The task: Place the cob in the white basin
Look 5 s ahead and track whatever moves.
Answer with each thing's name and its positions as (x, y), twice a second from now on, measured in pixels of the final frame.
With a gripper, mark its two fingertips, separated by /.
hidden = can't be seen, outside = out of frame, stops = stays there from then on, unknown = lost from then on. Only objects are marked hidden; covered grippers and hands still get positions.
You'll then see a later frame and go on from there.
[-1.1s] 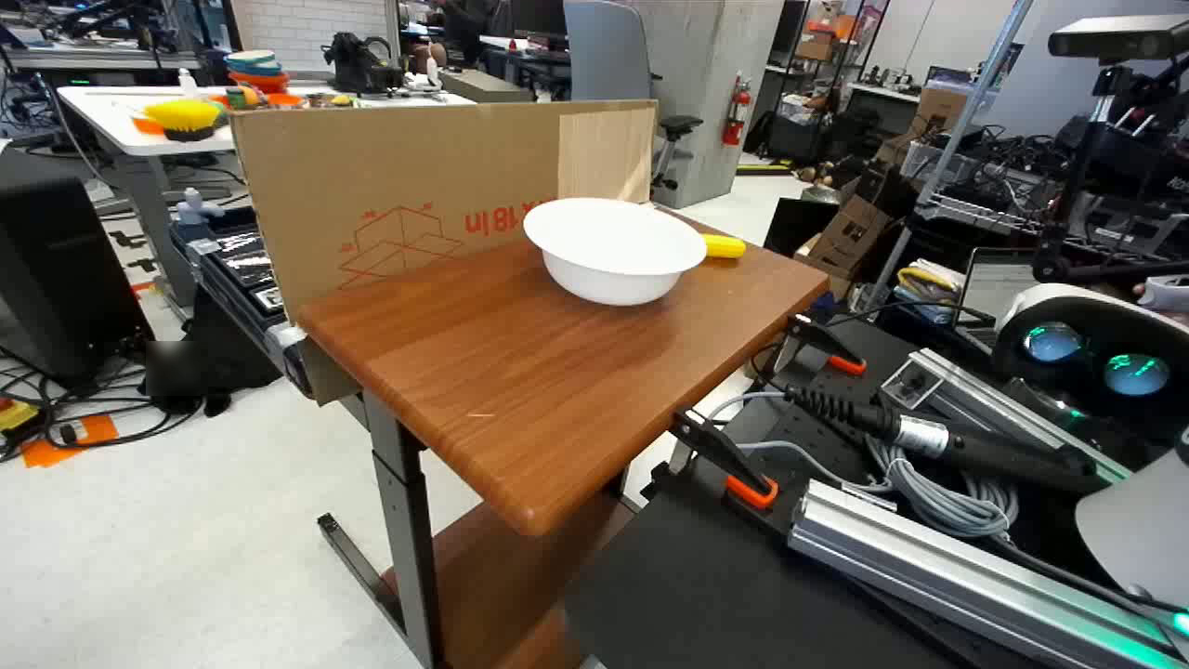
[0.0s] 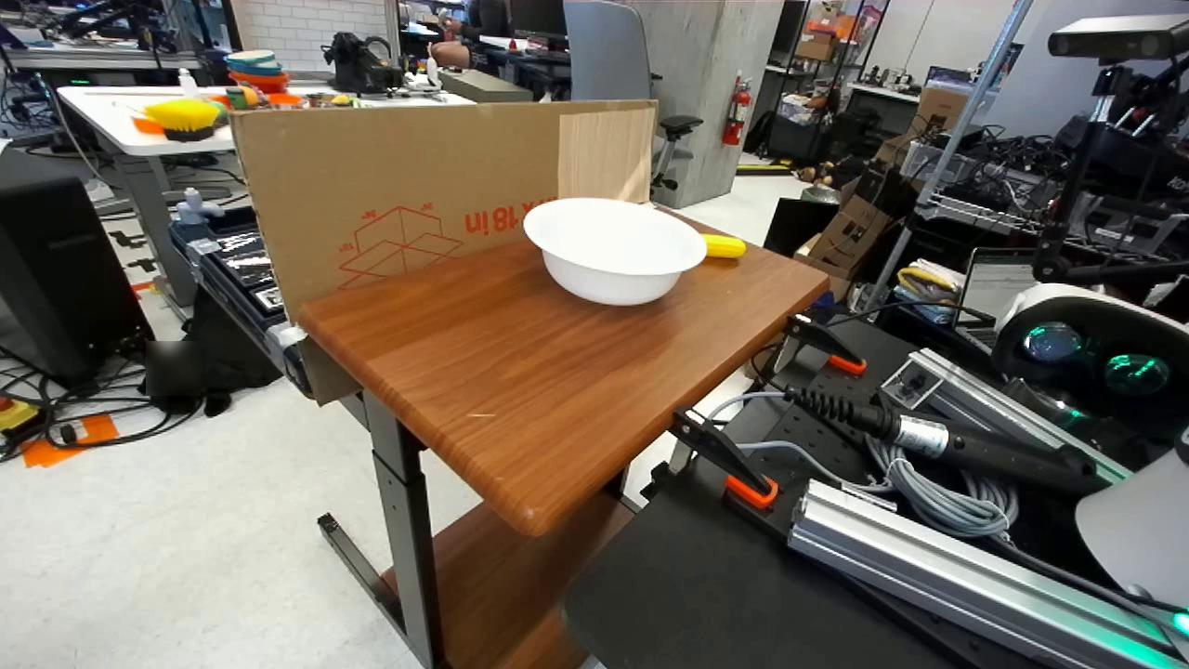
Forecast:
gripper: outside outside (813, 13)/(832, 3) (754, 11)/(761, 14) (757, 100)/(770, 110) (746, 143)/(757, 161) (729, 183)/(732, 207) (725, 184)/(725, 209) (703, 196)/(704, 223) (710, 216)/(713, 243) (722, 232)/(723, 259)

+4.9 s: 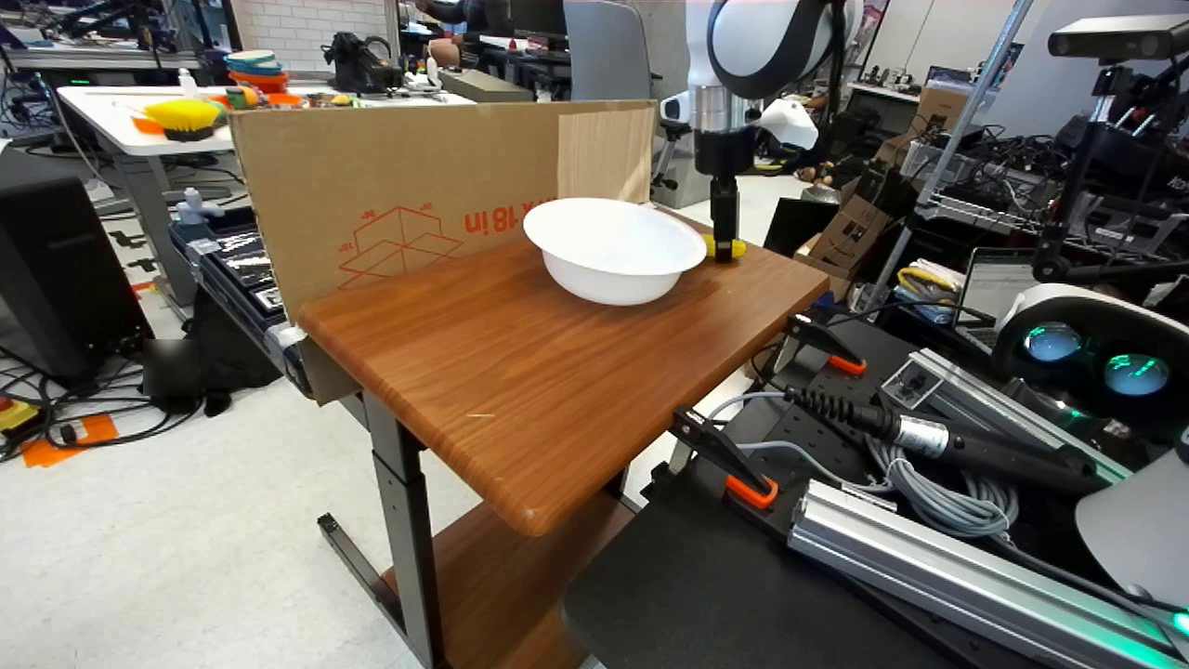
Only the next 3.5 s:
yellow corn cob: (717, 245) (719, 243) (722, 241) (715, 231) (682, 205) (644, 201) (615, 241) (600, 262)
gripper: (721, 233)/(723, 260) (722, 216)/(717, 239) (719, 238)/(715, 248) (717, 239)/(713, 247) (672, 192)/(670, 201) (647, 201)/(647, 214) (655, 229)/(653, 253) (641, 200)/(635, 236)

